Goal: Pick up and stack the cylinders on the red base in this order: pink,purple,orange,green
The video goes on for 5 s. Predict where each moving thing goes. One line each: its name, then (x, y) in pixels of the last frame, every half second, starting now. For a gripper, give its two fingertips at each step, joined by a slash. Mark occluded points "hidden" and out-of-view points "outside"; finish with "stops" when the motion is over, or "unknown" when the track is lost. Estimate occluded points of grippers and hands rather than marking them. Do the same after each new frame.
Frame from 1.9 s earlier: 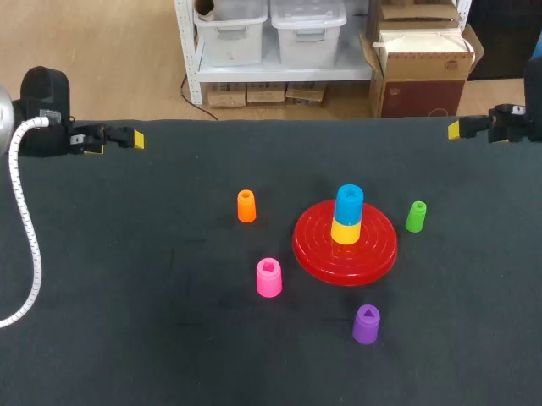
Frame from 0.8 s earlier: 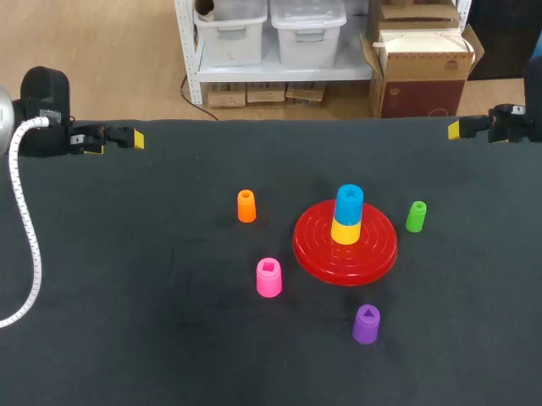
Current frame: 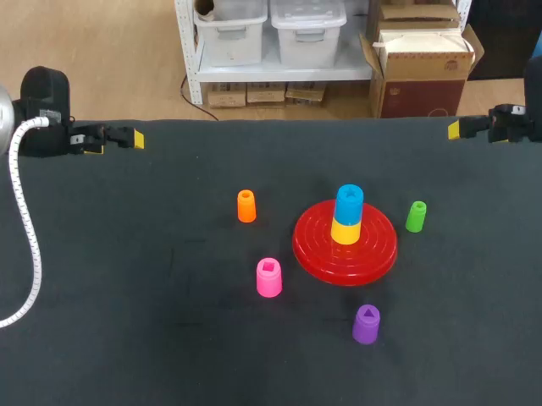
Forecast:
robot's left gripper: (102, 148)/(141, 143) (162, 146)/(195, 159) (168, 148)/(182, 178) (160, 146)/(164, 173) (156, 158)/(155, 189) stops
robot's right gripper: (453, 135)/(490, 138) (453, 135)/(490, 138) (453, 135)/(490, 138) (453, 135)/(490, 138) (453, 135)/(490, 138) (453, 135)/(490, 138) (399, 118)/(437, 108) (278, 152)/(307, 125) (281, 229)/(289, 189) (291, 250)/(278, 207) (284, 265)/(267, 224)

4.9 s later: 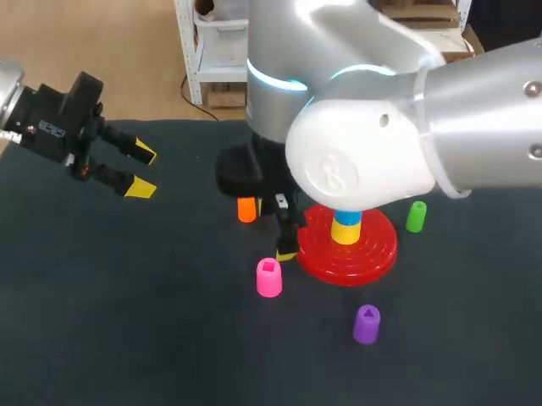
pink cylinder: (269, 277) (269, 277) (269, 277) (269, 277) (270, 261) (271, 244) (296, 213) (346, 182) (361, 178) (351, 179) (352, 185)
robot's right gripper: (282, 256)/(267, 214) (271, 281)/(255, 241) (273, 288)/(261, 246) (275, 293)/(264, 250) (275, 289)/(267, 253) (272, 273)/(269, 256) (294, 200)/(293, 182) (358, 181)/(358, 164) (368, 175)/(369, 160) (355, 175)/(354, 162) (357, 179)/(357, 166)

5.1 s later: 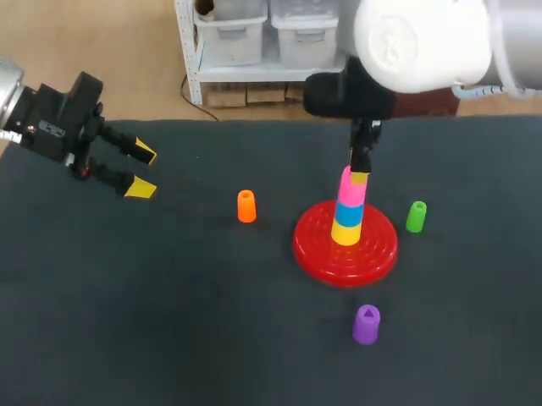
robot's right gripper: (357, 182)/(357, 169) (357, 186)/(358, 169) (350, 176)/(357, 134) (330, 248)/(332, 198) (333, 300)/(343, 251) (348, 323)/(359, 276) (349, 330)/(361, 280) (347, 330)/(359, 280) (349, 325)/(363, 279) (365, 332)/(382, 286) (361, 334)/(375, 292)

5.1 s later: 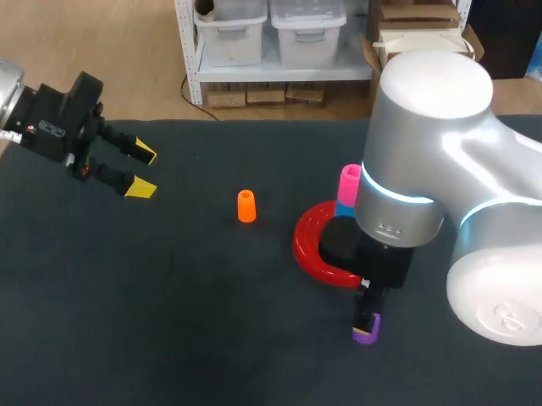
purple cylinder: (367, 325) (362, 295) (386, 167) (369, 155) (360, 158) (356, 161) stops
robot's right gripper: (362, 331)/(375, 295) (361, 298)/(367, 282) (384, 171)/(391, 153) (365, 154)/(369, 138) (360, 157)/(364, 142) (353, 158)/(357, 143) (353, 164)/(357, 150) (342, 150)/(351, 112) (284, 167)/(290, 127) (244, 200)/(249, 167) (243, 210)/(251, 178)

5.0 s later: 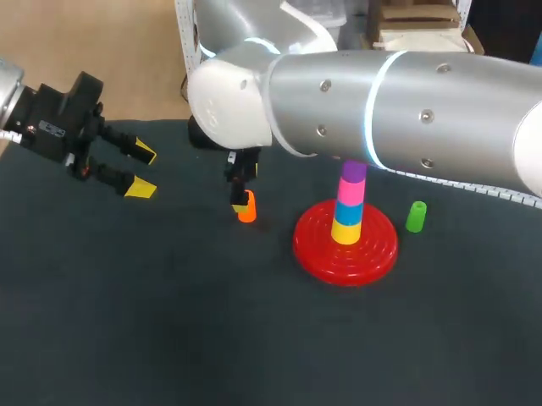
orange cylinder: (246, 206) (246, 206) (244, 205) (241, 203) (243, 204) (244, 204) (243, 203) (256, 160) (302, 131) (355, 123) (358, 133)
robot's right gripper: (243, 210)/(251, 178) (247, 215)/(255, 188) (249, 201)/(249, 199) (247, 203)/(250, 194) (245, 216)/(255, 184) (239, 217)/(249, 183) (245, 203)/(248, 193) (247, 156)/(249, 145) (312, 117)/(317, 105) (358, 113)/(364, 101) (369, 131)/(374, 120)

